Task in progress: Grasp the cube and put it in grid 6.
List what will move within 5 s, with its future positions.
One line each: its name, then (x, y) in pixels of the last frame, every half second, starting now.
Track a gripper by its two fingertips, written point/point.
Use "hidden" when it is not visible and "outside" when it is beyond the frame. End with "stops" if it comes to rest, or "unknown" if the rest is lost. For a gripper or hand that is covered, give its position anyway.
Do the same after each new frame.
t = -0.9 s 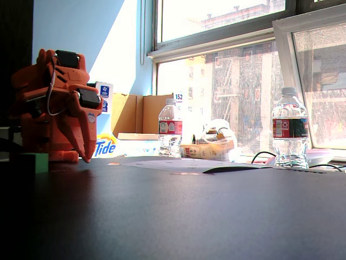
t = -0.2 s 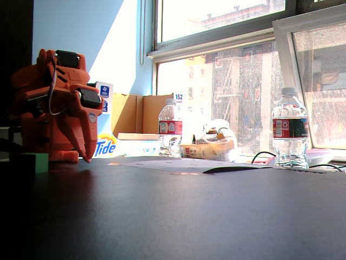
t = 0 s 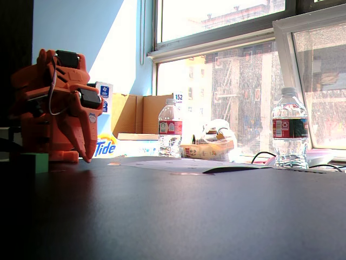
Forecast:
small green cube: (34, 163) (34, 163) (34, 163) (34, 163) (34, 163) (34, 163) (34, 163) (30, 163) (56, 138) (116, 107) (168, 132)
orange robot gripper: (88, 162)/(90, 159) (85, 160)/(88, 157) (78, 153)/(85, 146) (60, 152)/(71, 144) (48, 153)/(63, 146) (40, 154)/(61, 148) (28, 159)/(46, 158) (23, 160)/(32, 161) (47, 135)/(57, 135) (104, 105)/(121, 103) (158, 128)/(176, 130)

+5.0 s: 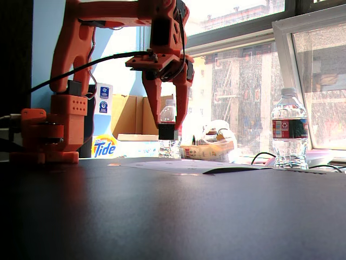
small green cube: (168, 132) (171, 143) (159, 154) (152, 160) stops
orange robot gripper: (158, 128)/(176, 130) (162, 139)/(180, 142) (156, 134)/(181, 138) (129, 107)/(148, 108) (92, 92)/(94, 88) (89, 149)/(90, 145) (95, 158)/(97, 154) (92, 162)/(94, 159) stops

